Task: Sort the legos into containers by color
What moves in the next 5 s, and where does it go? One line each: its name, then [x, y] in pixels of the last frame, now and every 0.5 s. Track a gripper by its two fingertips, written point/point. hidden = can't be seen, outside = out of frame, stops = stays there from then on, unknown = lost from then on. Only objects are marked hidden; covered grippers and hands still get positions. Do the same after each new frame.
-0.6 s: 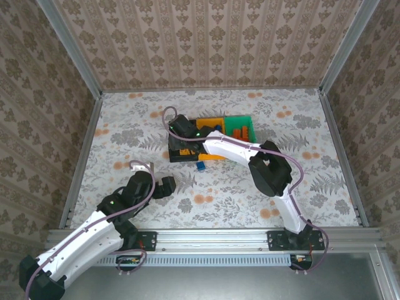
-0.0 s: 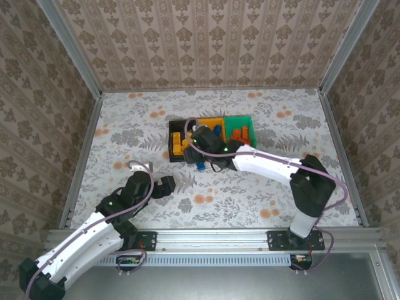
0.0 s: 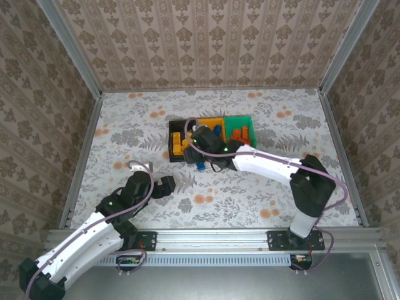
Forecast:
small blue lego brick: [201, 166] hidden hidden hidden hidden hidden [204, 144] stops
robot's left gripper: [151, 183]/[171, 179] [150, 183]/[170, 179] [150, 183]/[171, 179] [151, 183]/[171, 179] [153, 182]/[172, 179] [153, 182]/[173, 179] [149, 170]/[170, 166] [127, 139]/[151, 137] [113, 151]/[134, 148] [116, 144]/[138, 142] [116, 143]/[138, 141]
robot's right gripper: [188, 153]/[204, 148] [198, 172]/[213, 167] [197, 168]/[209, 164] [207, 171]/[213, 169] [205, 138]/[212, 137] [207, 138]/[219, 136] [214, 135]/[234, 135] [237, 144]/[261, 147] [250, 144]/[273, 148] [276, 141]/[301, 146] [275, 141]/[297, 144]

